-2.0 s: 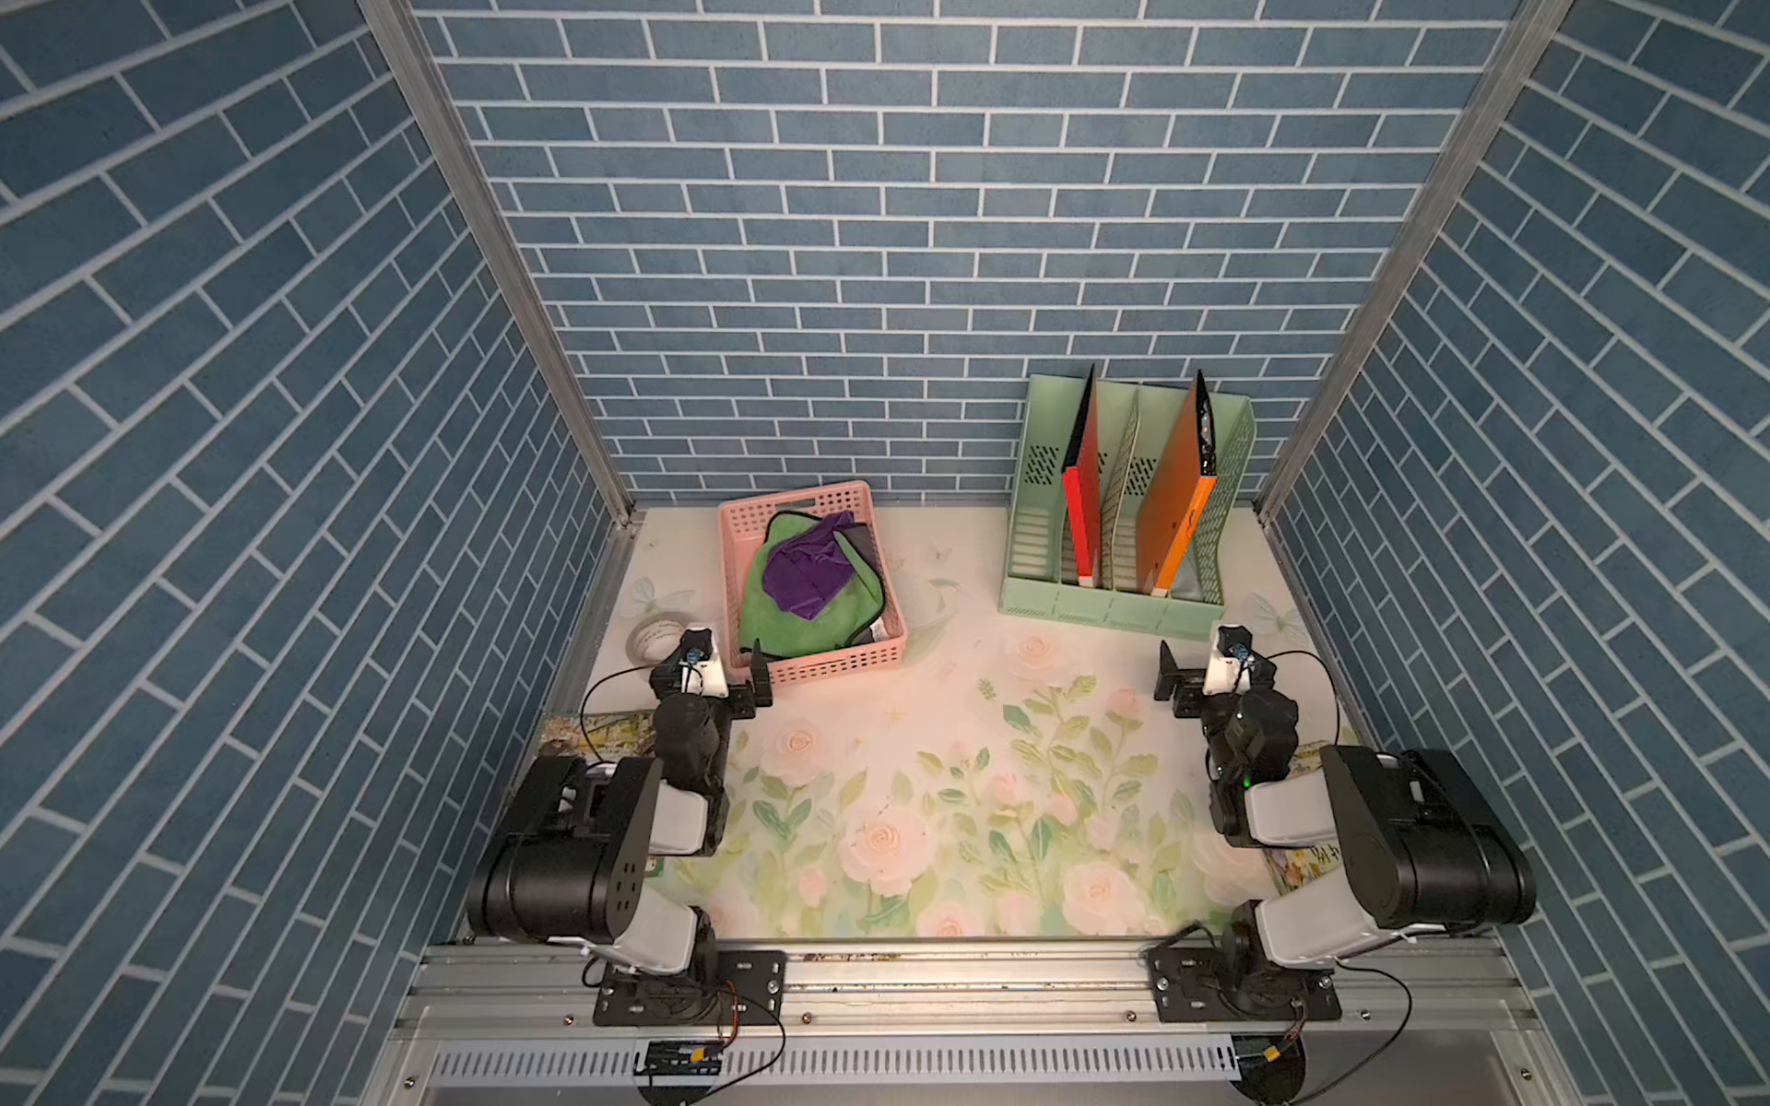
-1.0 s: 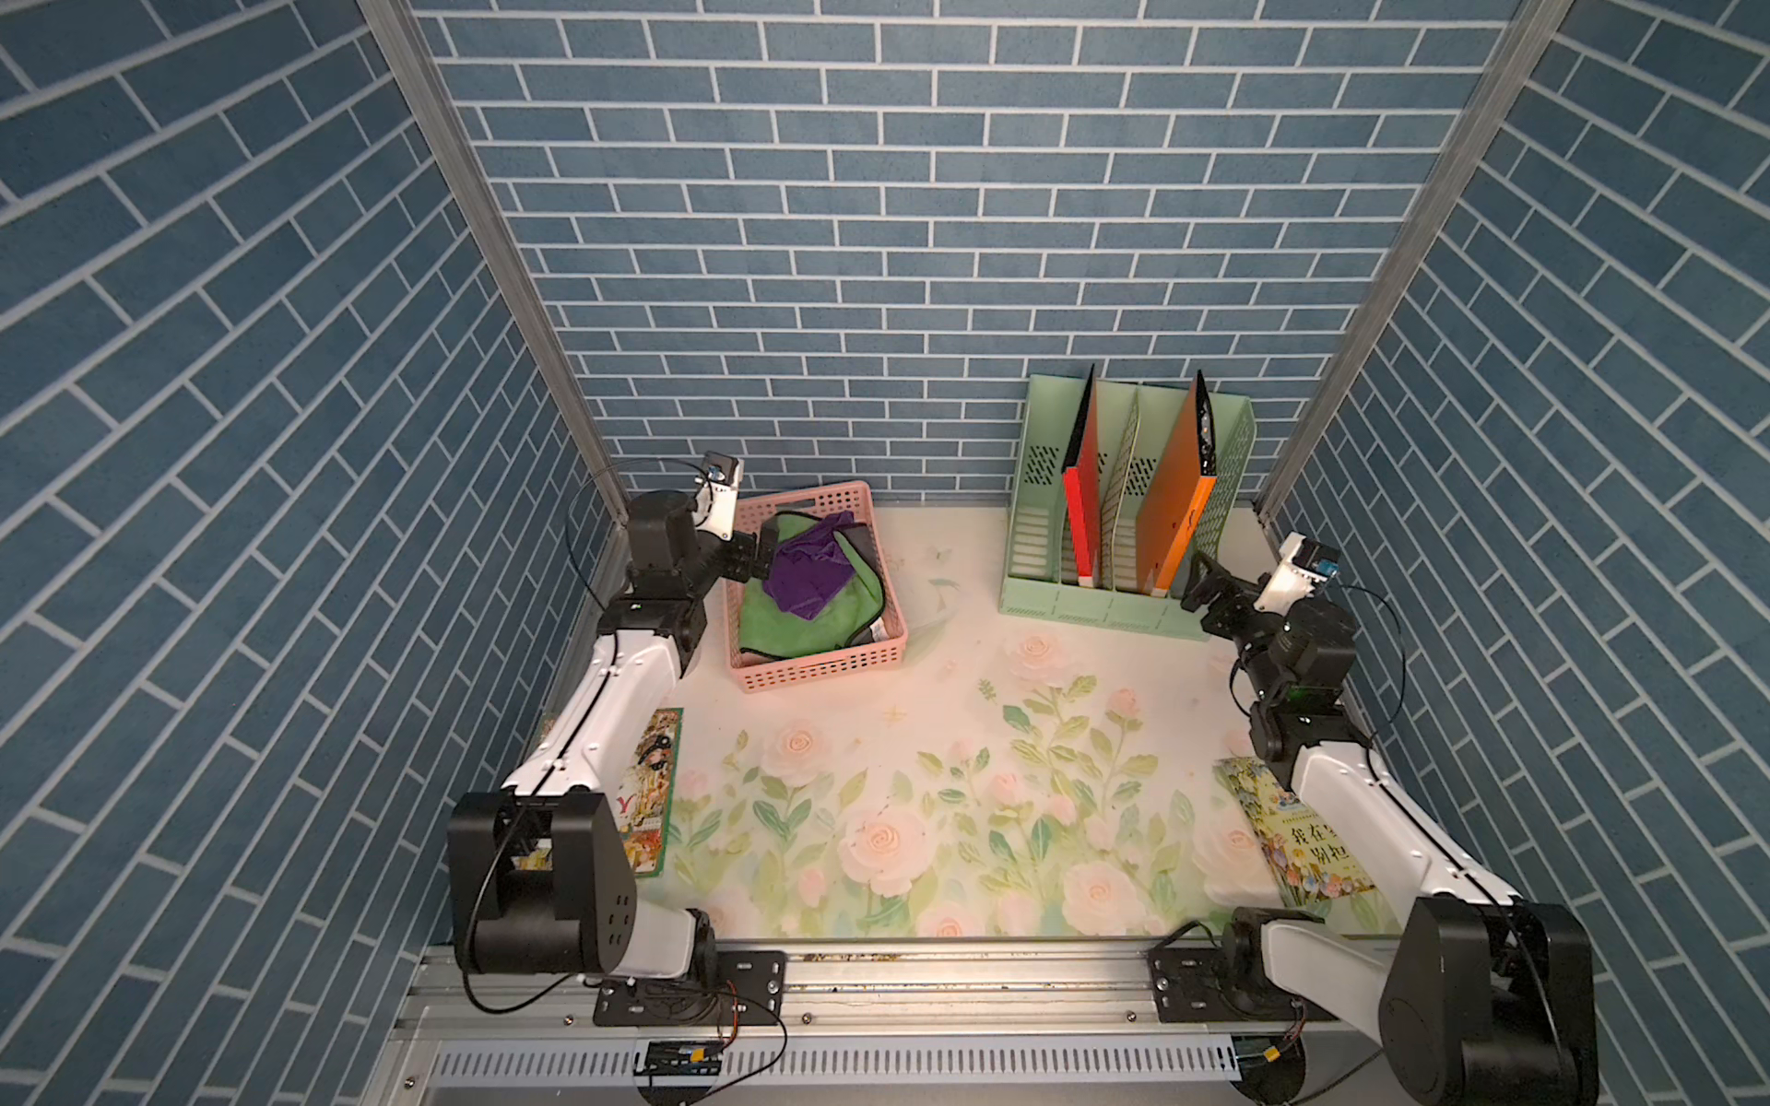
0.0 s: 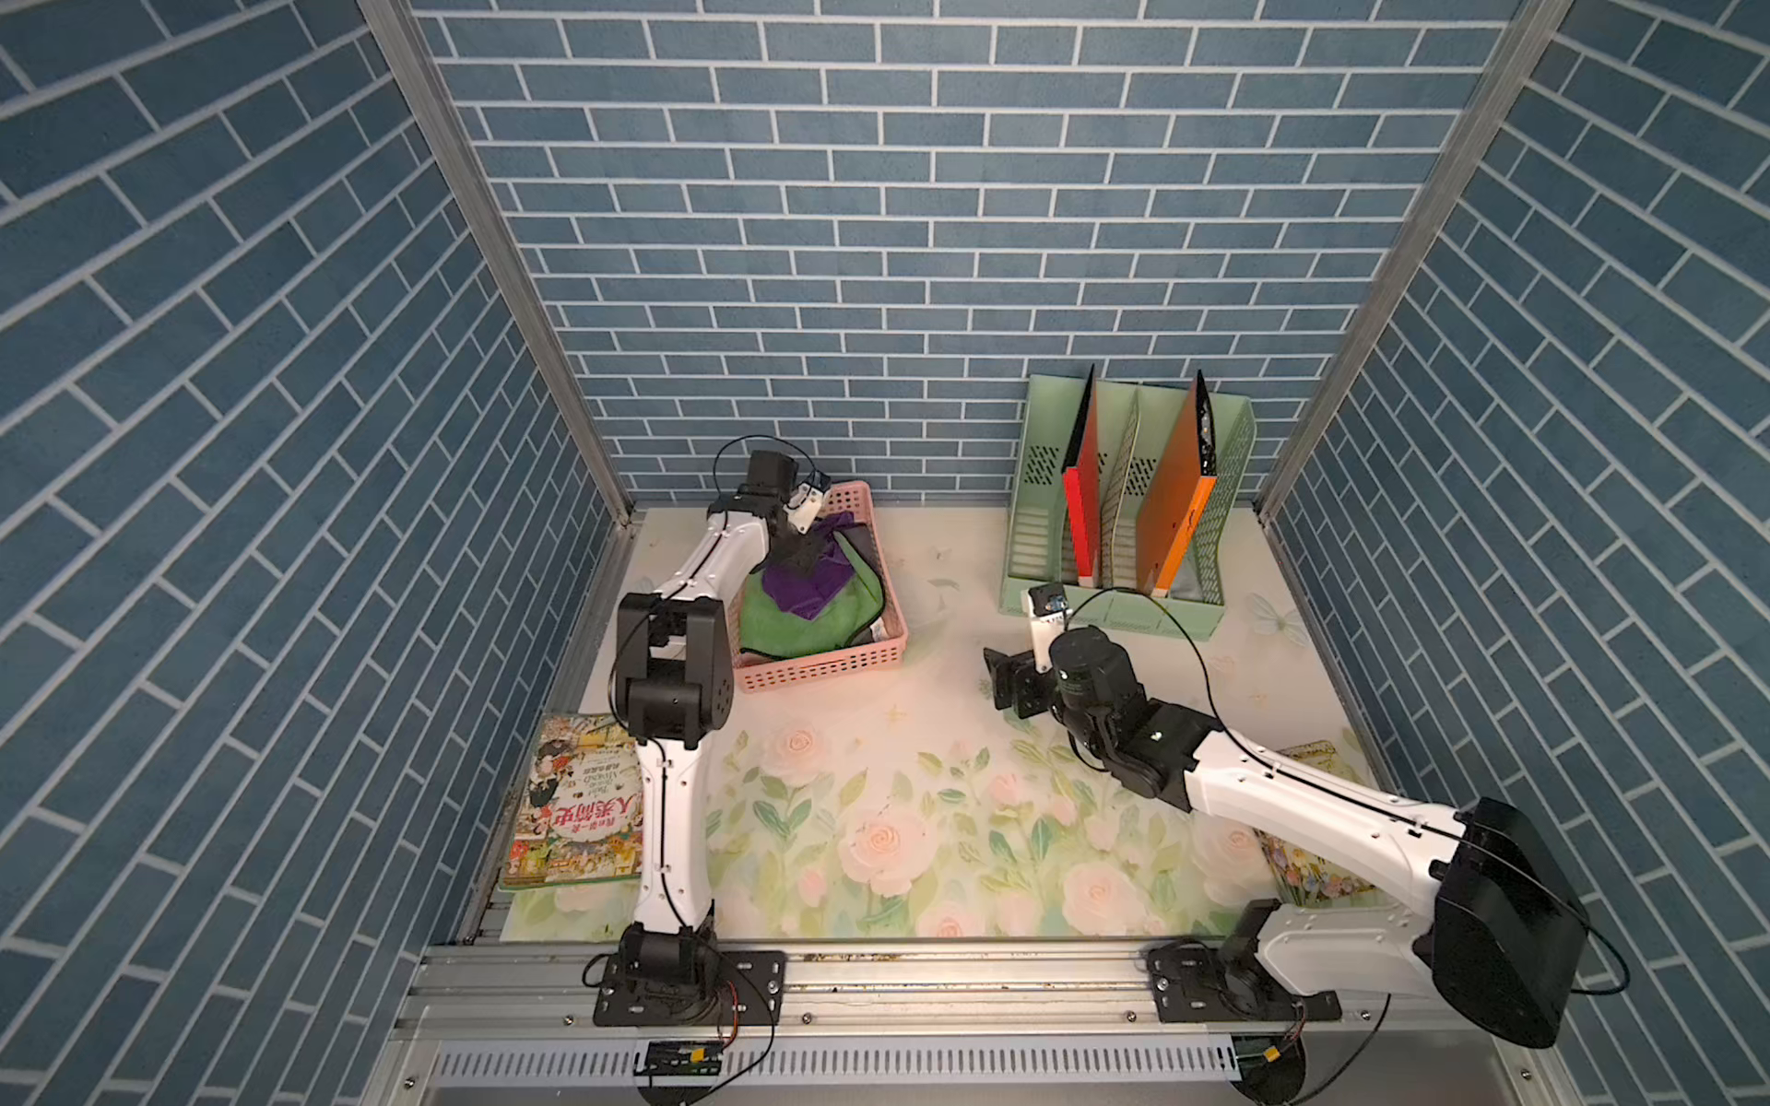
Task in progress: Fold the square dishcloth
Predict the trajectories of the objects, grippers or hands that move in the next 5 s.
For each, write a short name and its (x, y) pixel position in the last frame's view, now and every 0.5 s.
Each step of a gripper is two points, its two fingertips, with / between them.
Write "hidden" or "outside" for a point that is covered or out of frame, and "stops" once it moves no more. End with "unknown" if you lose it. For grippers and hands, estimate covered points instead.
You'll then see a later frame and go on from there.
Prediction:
purple dishcloth: (807, 567) (807, 567) (814, 539) (882, 598) (928, 744) (935, 763) (935, 763) (949, 763) (963, 760) (966, 759) (972, 738)
robot's left gripper: (783, 541)/(814, 559) (793, 565)/(794, 566) (793, 483)/(796, 485) (908, 578)/(910, 581) (873, 621)/(894, 653) (848, 680)/(867, 712) (846, 684)/(865, 719) (851, 754)/(857, 799) (877, 756)/(878, 792) (900, 760)/(900, 778) (891, 664)/(892, 667)
robot's right gripper: (986, 652)/(1045, 634) (990, 652)/(1046, 634) (995, 654)/(1050, 637) (1016, 652)/(1070, 638) (994, 692)/(1042, 677) (961, 772)/(988, 763) (961, 767)/(963, 767) (970, 679)/(971, 679) (1002, 664)/(1003, 663) (1017, 676)/(1018, 676) (1035, 638)/(1036, 638)

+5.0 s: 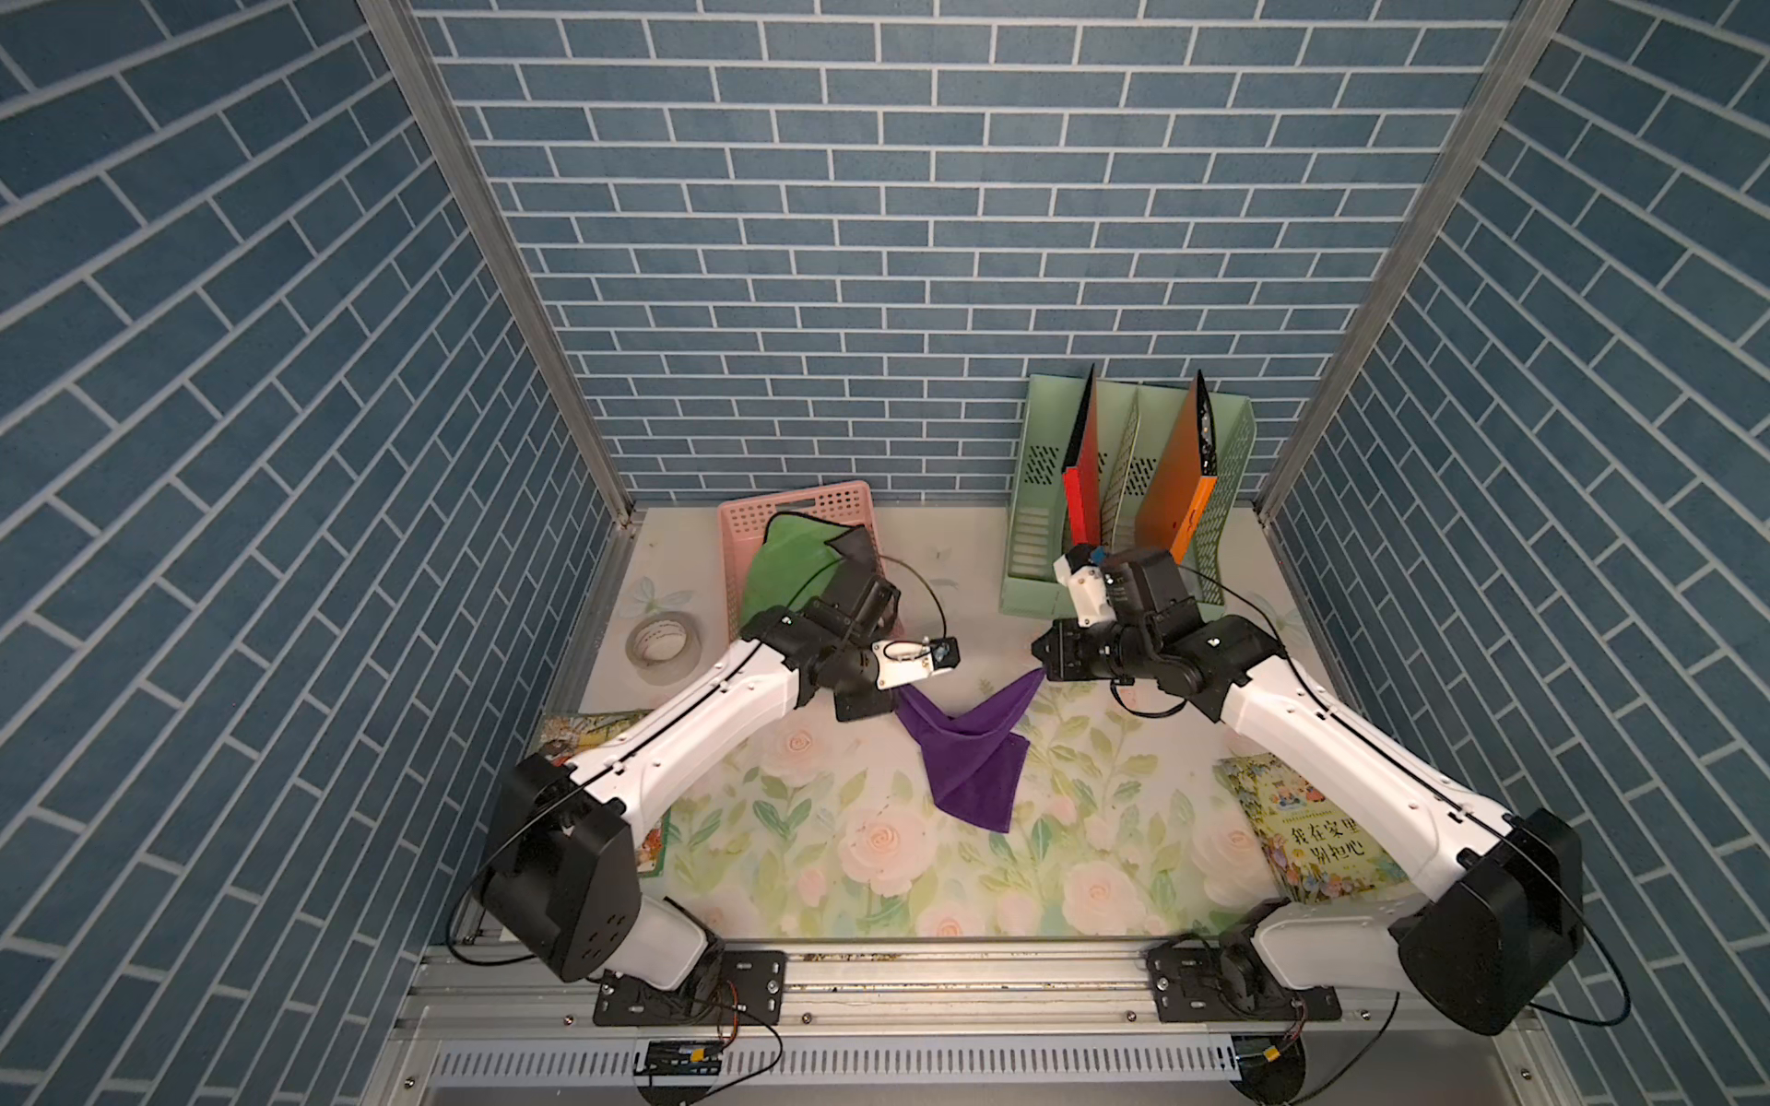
purple dishcloth: (971, 744) (984, 661) (1008, 637) (1032, 640) (1006, 730) (998, 766) (993, 758) stops
robot's left gripper: (889, 684)/(890, 686) (898, 545)/(899, 548) (911, 574)/(912, 577) (926, 607)/(927, 610) (866, 829)/(866, 832) (897, 803)/(897, 806) (892, 740)/(893, 743) (900, 709)/(900, 712) (890, 683)/(897, 704) (899, 672)/(909, 697) (899, 721)/(907, 743)
robot's right gripper: (1034, 648)/(1035, 648) (1104, 573)/(1106, 573) (1144, 571)/(1146, 571) (1148, 624)/(1150, 625) (1109, 798)/(1111, 798) (1104, 796)/(1105, 797) (1108, 759)/(1110, 760) (1105, 735)/(1106, 736) (1095, 727)/(1113, 728) (1080, 677)/(1114, 679) (1035, 717)/(1059, 720)

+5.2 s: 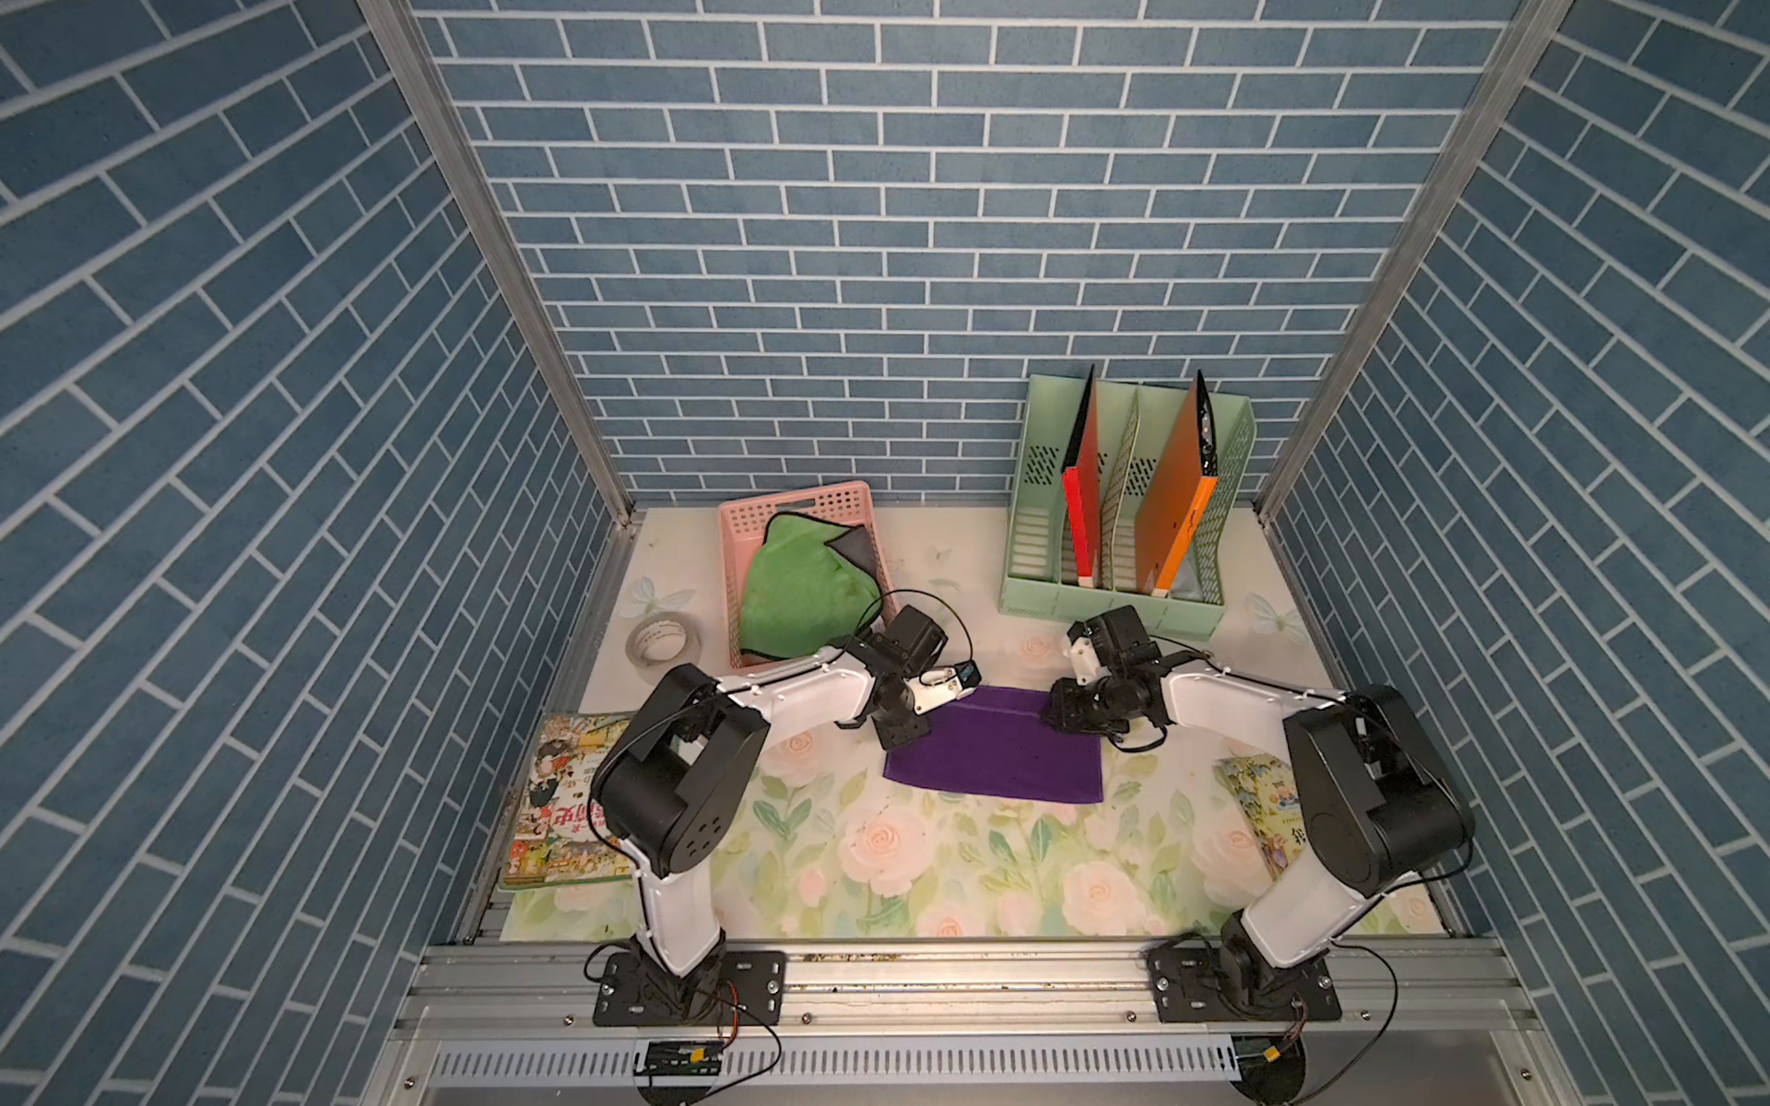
purple dishcloth: (996, 744) (1019, 758) (1023, 758) (1025, 758) (1036, 754) (1052, 750) (1046, 747) (1026, 736) (1015, 730) stops
robot's left gripper: (905, 708)/(914, 729) (946, 641)/(955, 663) (914, 690)/(923, 718) (960, 703)/(966, 728) (929, 725)/(934, 746) (946, 697)/(951, 717) (954, 712)/(959, 729) (915, 654)/(920, 670) (941, 643)/(951, 670) (921, 674)/(929, 692) (831, 662)/(841, 678)
robot's right gripper: (1044, 718)/(1066, 720) (1063, 766)/(1090, 769) (1085, 756)/(1111, 759) (1089, 731)/(1116, 734) (1080, 769)/(1101, 774) (1093, 741)/(1129, 751) (1109, 766)/(1149, 774) (1066, 797)/(1103, 802) (1085, 744)/(1124, 753) (1087, 765)/(1104, 766) (1027, 807)/(1050, 807)

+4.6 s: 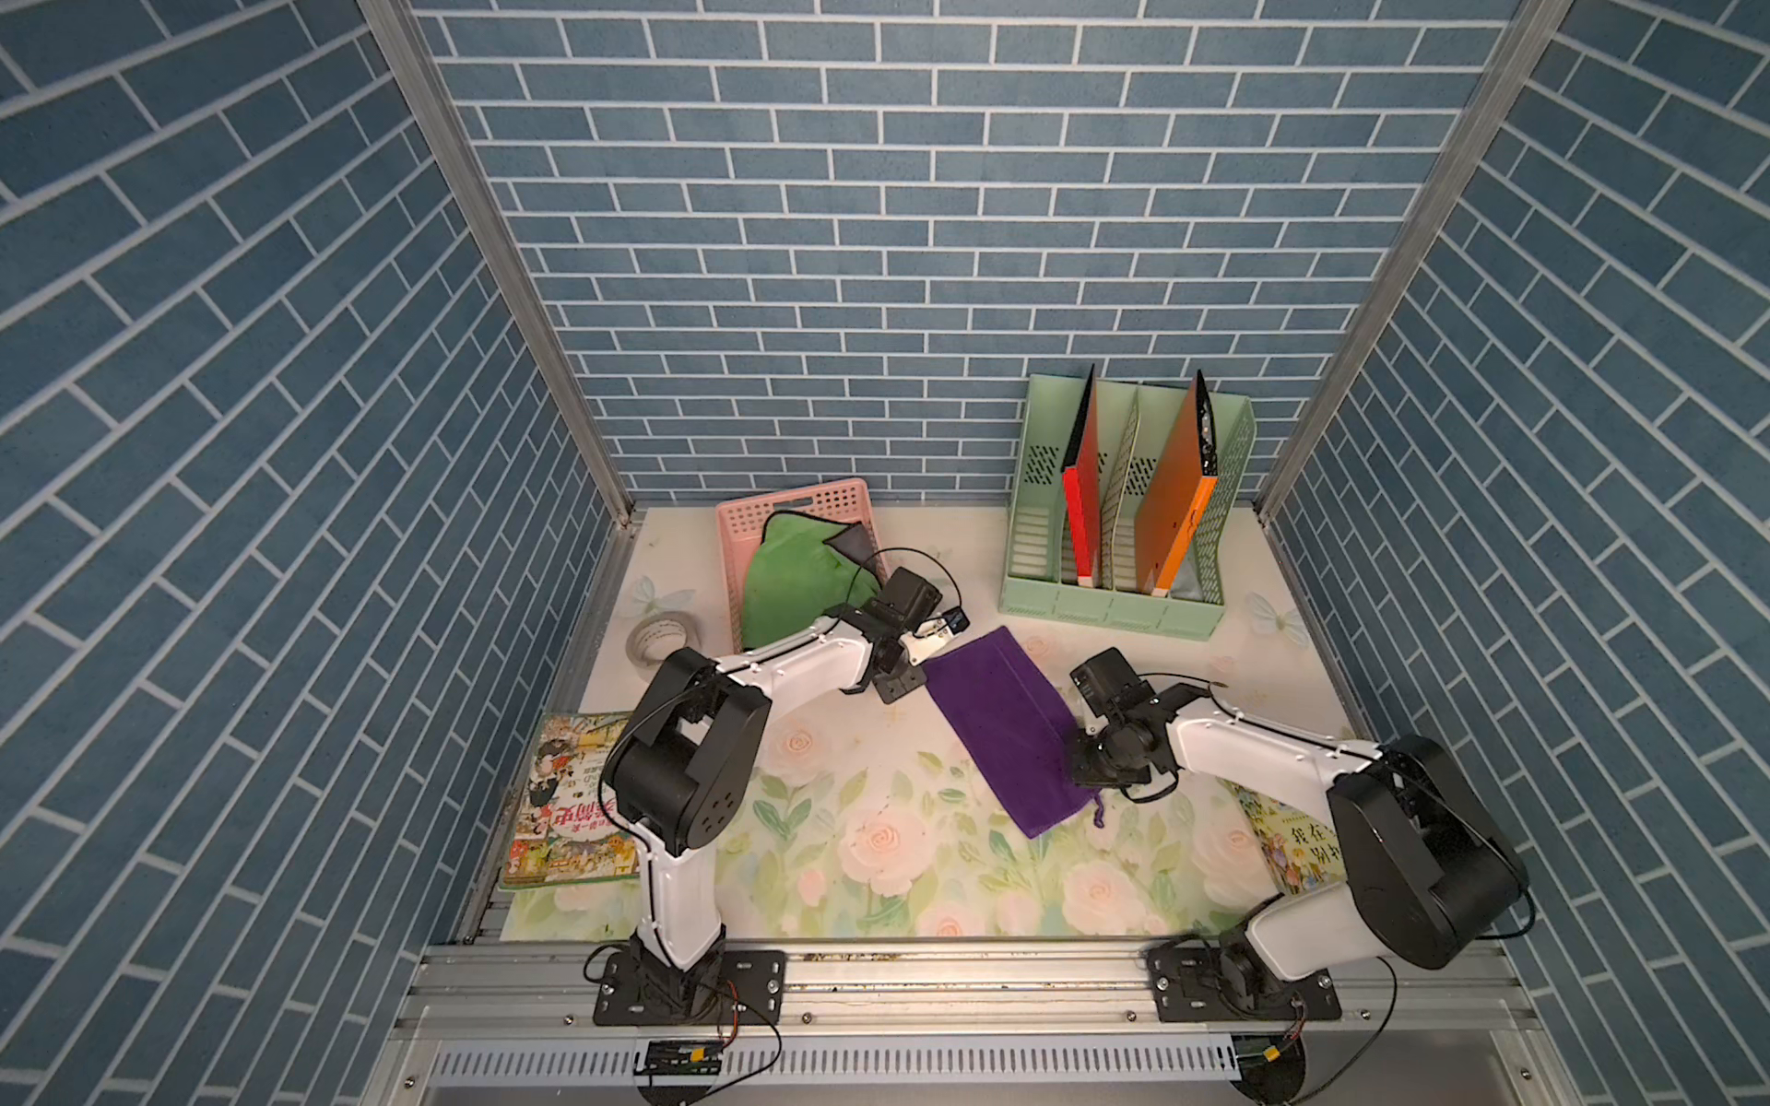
purple dishcloth: (1015, 730) (1009, 740) (1004, 747) (1004, 747) (1003, 747) (988, 751) stops
robot's left gripper: (893, 658)/(902, 674) (806, 659)/(816, 675) (934, 704)/(940, 725) (983, 756)/(989, 776) (992, 815)/(995, 834) (920, 811)/(919, 830) (905, 785)/(905, 807) (893, 813)/(892, 834) (929, 860)/(926, 877) (923, 846)/(923, 848) (915, 829)/(915, 832)
robot's right gripper: (1070, 775)/(1086, 775) (1030, 807)/(1067, 806) (1074, 781)/(1115, 782) (1080, 793)/(1119, 796) (1085, 792)/(1125, 796) (1089, 793)/(1127, 797) (989, 794)/(1014, 796) (978, 815)/(1000, 817) (1040, 779)/(1070, 780) (1051, 690)/(1106, 659) (1053, 869)/(1051, 798)

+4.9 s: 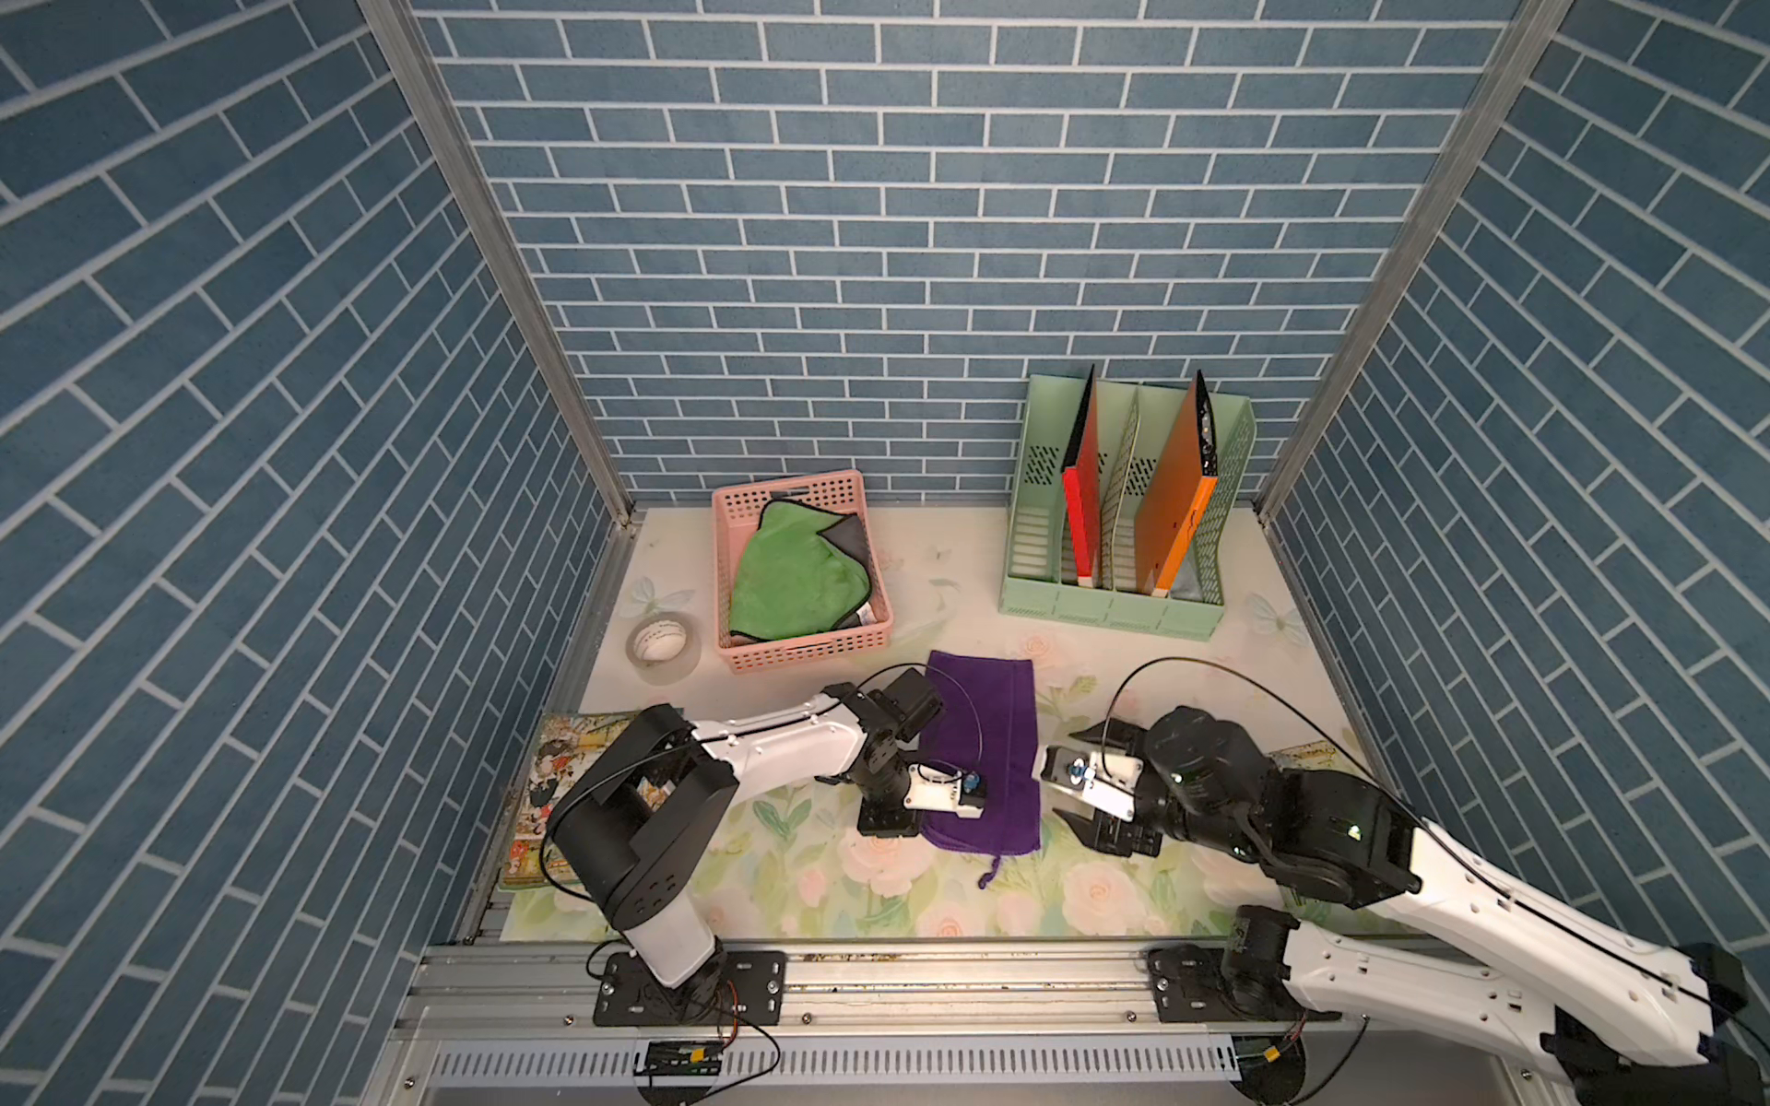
robot's left gripper: (915, 829)/(915, 831) (920, 825)/(920, 828) (911, 815)/(906, 843) (916, 826)/(911, 854) (923, 817)/(923, 819) (931, 765)/(931, 767) (935, 738)/(936, 740) (935, 738)/(935, 740) (934, 739)/(934, 741) (935, 738)/(935, 740) (936, 712)/(937, 714)
robot's right gripper: (1057, 808)/(1071, 739) (1047, 908)/(1031, 858) (1026, 870)/(1017, 835) (1014, 852)/(1010, 835) (1013, 841)/(1013, 840) (1026, 799)/(1026, 798) (988, 836)/(1003, 776) (972, 837)/(992, 773) (981, 799)/(1011, 740) (999, 749)/(1015, 725) (991, 784)/(1015, 722)

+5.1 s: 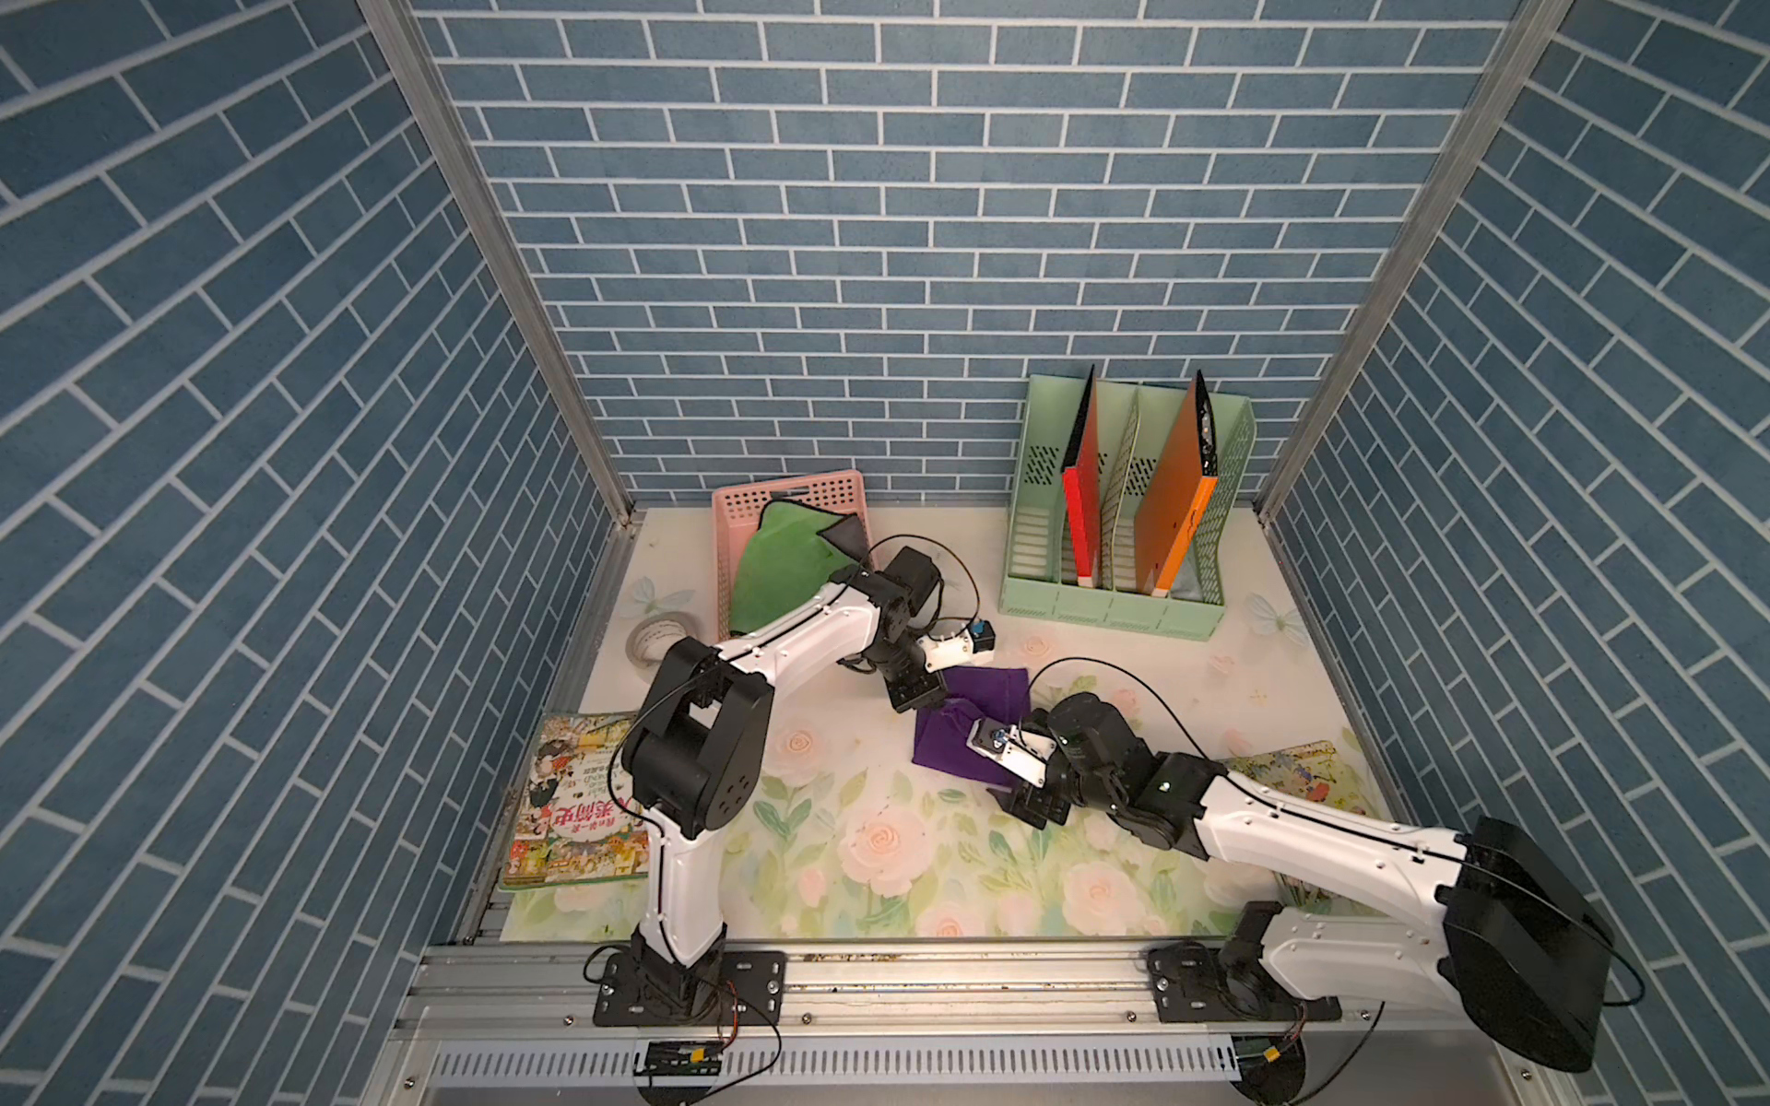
purple dishcloth: (973, 727) (973, 724) (975, 719) (975, 712) (973, 705) (973, 705) (973, 705) (984, 696) (1010, 692) (1107, 700) (1153, 705)
robot's left gripper: (938, 705)/(938, 707) (937, 704)/(938, 706) (938, 695)/(939, 697) (924, 669)/(925, 672) (916, 599)/(932, 624) (937, 674)/(947, 691) (942, 627)/(953, 640) (923, 602)/(939, 622) (800, 596)/(826, 611) (765, 568)/(795, 578) (800, 531)/(834, 533)
robot's right gripper: (992, 788)/(1013, 730) (1012, 749)/(1013, 747) (1011, 714)/(1012, 713) (1012, 690)/(1012, 689) (1004, 666)/(1009, 660) (1020, 641)/(1034, 634) (981, 688)/(989, 689) (990, 664)/(1004, 666) (948, 693)/(961, 695) (1107, 694)/(1122, 703) (1099, 616)/(1155, 633)

